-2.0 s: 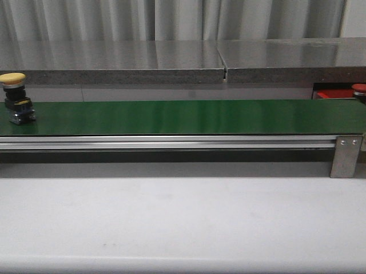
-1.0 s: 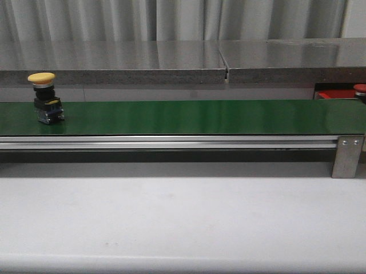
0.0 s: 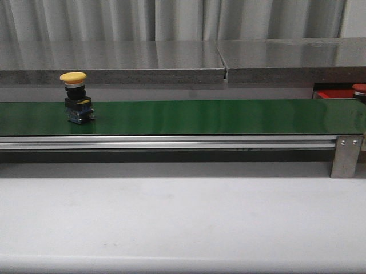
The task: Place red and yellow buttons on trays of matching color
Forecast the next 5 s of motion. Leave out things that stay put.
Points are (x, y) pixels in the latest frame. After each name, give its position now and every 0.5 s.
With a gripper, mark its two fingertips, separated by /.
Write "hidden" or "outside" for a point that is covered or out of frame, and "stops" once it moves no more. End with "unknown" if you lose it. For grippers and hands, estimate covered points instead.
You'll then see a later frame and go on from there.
yellow push button: (77, 98) (94, 98) (110, 98) (125, 98) (140, 98) (155, 98) (170, 98) (186, 97) (202, 97) (217, 97) (247, 84)
red push button: hidden hidden hidden hidden (0, 111) (1, 104) (8, 99) (21, 98) (36, 98) (51, 98) (66, 98)
robot's right gripper: outside outside outside outside outside outside outside outside (232, 41)/(264, 42) (201, 70)/(229, 69) (213, 87)/(229, 85)

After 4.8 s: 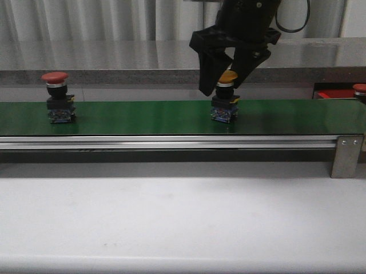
yellow push button: (225, 96) (271, 70) (308, 48) hidden hidden hidden hidden hidden hidden hidden hidden
red push button: (59, 98) (74, 98) (89, 98) (105, 97) (120, 97) (136, 97) (152, 97) (167, 97) (182, 97) (198, 97) (215, 96)
robot's right gripper: (207, 86)/(229, 83) (224, 72)/(241, 72) (318, 29)/(339, 31) outside outside outside outside outside outside outside (319, 15)/(357, 18)

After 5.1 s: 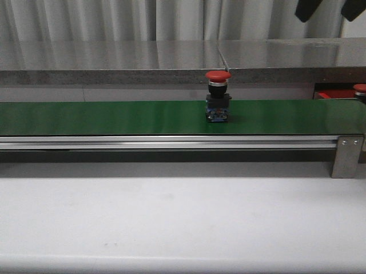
red push button: (218, 96) (234, 96) (271, 79) (307, 61) (344, 43) hidden hidden hidden hidden hidden hidden
robot's right gripper: (305, 12)/(341, 15) (245, 53)/(274, 55) (227, 78)/(254, 77) (236, 84)/(252, 83) (331, 35)/(350, 36) outside outside outside outside outside outside

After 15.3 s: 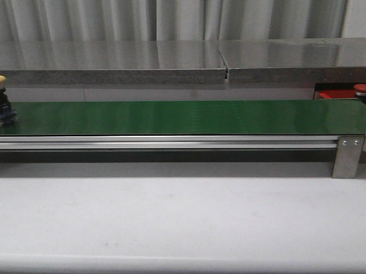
yellow push button: (2, 102) (15, 101) (28, 101) (43, 101) (59, 101) (75, 100) (91, 100) (108, 100) (125, 100) (141, 100) (155, 100)
red push button: hidden hidden hidden hidden hidden hidden hidden hidden (1, 103) (6, 102) (15, 100)

